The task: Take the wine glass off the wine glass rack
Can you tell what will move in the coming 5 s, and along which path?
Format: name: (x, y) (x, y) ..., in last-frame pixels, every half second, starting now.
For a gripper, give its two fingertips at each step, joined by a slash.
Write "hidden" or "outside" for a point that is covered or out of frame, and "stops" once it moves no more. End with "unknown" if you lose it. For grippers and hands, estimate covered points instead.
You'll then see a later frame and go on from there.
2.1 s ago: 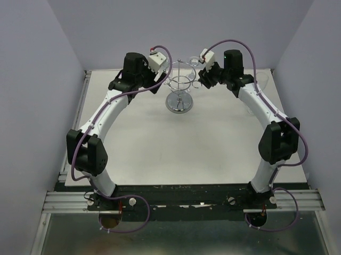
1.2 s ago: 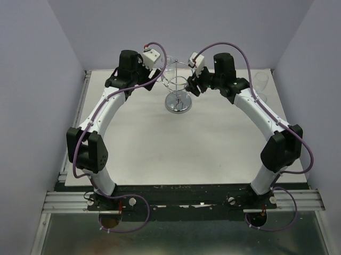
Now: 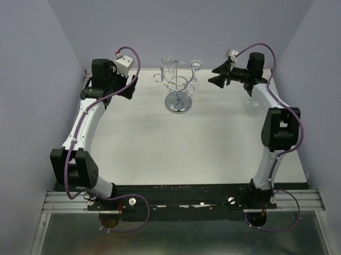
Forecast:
large clear wine glass: (193, 76) (193, 76) (193, 76) (193, 76) (193, 76) (193, 76) (193, 76) (193, 74) (196, 69) (202, 62) (216, 53)
robot's left gripper: (118, 81)/(134, 89) (119, 86)/(134, 95) (126, 86)/(139, 96) (128, 89)/(141, 99) (129, 89)/(142, 98) (130, 88)/(142, 98) (130, 87)/(143, 97) (131, 88)/(143, 98) (131, 88)/(144, 97) (131, 85)/(143, 95) (134, 64)/(146, 78)
robot's right gripper: (208, 80)/(212, 72) (200, 81)/(203, 72) (196, 79)/(198, 73) (193, 77)/(195, 71) (192, 76)/(194, 71) (192, 76)/(194, 71) (191, 76)/(193, 71) (192, 72)/(192, 72) (194, 67)/(194, 67) (198, 64)/(198, 64) (215, 45)/(215, 45)

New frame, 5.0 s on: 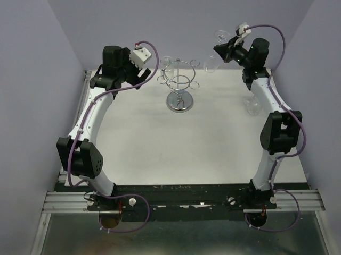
large clear wine glass: (216, 53) (212, 64) (213, 79) (206, 93) (204, 100) (204, 101) (203, 103) (200, 109) (190, 113) hidden (183, 130)
robot's left gripper: (132, 65)/(145, 78) (154, 70)/(162, 90) (172, 109)/(174, 128) (195, 115)/(192, 129) (199, 114)/(196, 125) (201, 111)/(197, 122) (200, 111)/(197, 121) (197, 111)/(195, 122) (189, 117)/(187, 131) (183, 125)/(183, 141) (188, 123)/(189, 140)
robot's right gripper: (214, 47)/(214, 47) (214, 55)/(214, 55) (214, 72)/(214, 72) (207, 89)/(207, 89) (205, 96)/(205, 96) (205, 97)/(205, 97) (204, 95)/(206, 100) (204, 97)/(211, 109) (208, 105)/(218, 113) (213, 109)/(225, 110) (215, 111)/(228, 108)

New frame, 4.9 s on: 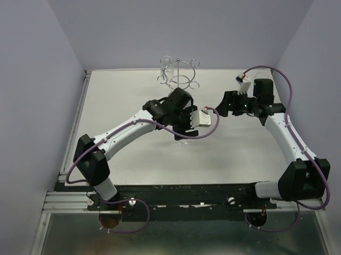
large clear wine glass: (183, 129) (184, 135) (185, 134) (194, 128) (210, 120) (225, 95) (234, 82) (236, 86) stops
robot's left gripper: (188, 124)/(189, 139) (182, 113)/(184, 131) (146, 92)/(159, 110) (130, 93)/(147, 107) (132, 91)/(148, 104) (138, 78)/(153, 90) (138, 69)/(153, 80) (140, 66)/(155, 77) (133, 61)/(148, 69) (140, 59)/(152, 70) (148, 65)/(158, 76)
robot's right gripper: (215, 111)/(227, 108) (210, 119)/(220, 107) (188, 133)/(192, 117) (182, 133)/(185, 120) (206, 116)/(214, 106) (222, 84)/(232, 79) (231, 69)/(242, 66) (233, 72)/(244, 69) (232, 74)/(245, 71) (229, 71)/(243, 67) (211, 70)/(223, 64)

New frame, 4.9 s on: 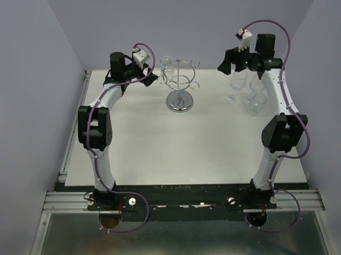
small clear footed glass: (168, 67) (168, 67) (168, 67) (168, 67) (169, 69) (169, 70) (169, 70) (167, 68) (165, 65) (158, 65) (137, 64)
robot's left gripper: (147, 65)/(157, 76) (152, 63)/(161, 74) (158, 63)/(167, 75) (162, 64)/(170, 75) (166, 66)/(172, 76) (168, 67)/(173, 76) (167, 68)/(173, 77) (165, 66)/(171, 75) (162, 63)/(169, 71) (155, 64)/(163, 71) (134, 63)/(145, 68)
robot's right gripper: (218, 68)/(230, 63) (197, 75)/(206, 68) (192, 79)/(201, 72) (192, 81)/(200, 75) (191, 82)/(200, 76) (191, 83)/(200, 77) (191, 84)/(199, 79) (190, 85)/(198, 80) (190, 81)/(199, 75) (190, 78)/(199, 73) (193, 75)/(202, 68)

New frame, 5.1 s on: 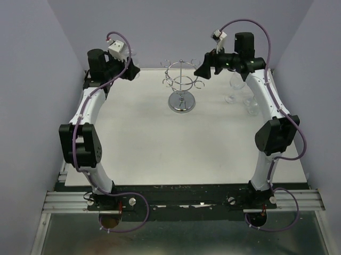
small clear footed glass: (133, 64) (139, 106) (141, 126) (138, 127) (136, 128) (137, 130) (145, 133) (187, 136) (226, 130) (240, 115) (240, 106)
robot's left gripper: (129, 64)/(140, 69) (138, 110)/(145, 106) (144, 130)/(145, 119) (143, 130)/(142, 118) (141, 131)/(140, 118) (140, 133)/(139, 121) (136, 141)/(135, 124) (128, 144)/(129, 128) (127, 148)/(129, 132) (121, 142)/(126, 127) (119, 142)/(124, 127)
robot's right gripper: (194, 73)/(203, 65) (190, 86)/(198, 72) (180, 135)/(184, 118) (151, 129)/(157, 117) (145, 128)/(152, 116) (146, 124)/(146, 124) (152, 125)/(152, 125) (200, 126)/(200, 126) (239, 127)/(239, 127) (248, 113)/(248, 113) (249, 105)/(249, 105)

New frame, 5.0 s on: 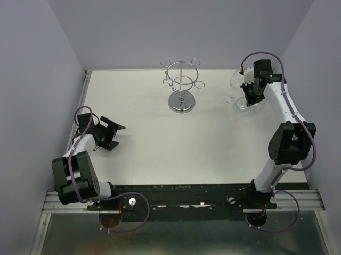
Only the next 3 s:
robot's left gripper: (119, 142)/(124, 127) (117, 141)/(123, 127) (116, 141)/(123, 127) (116, 141)/(123, 127) (116, 141)/(122, 127) (113, 135)/(121, 121) (104, 103)/(117, 94)
robot's right gripper: (249, 105)/(249, 105) (253, 105)/(253, 105) (251, 108)/(251, 108) (249, 106)/(250, 106) (245, 101)/(256, 98) (251, 63)/(271, 64) (242, 105)/(260, 106)

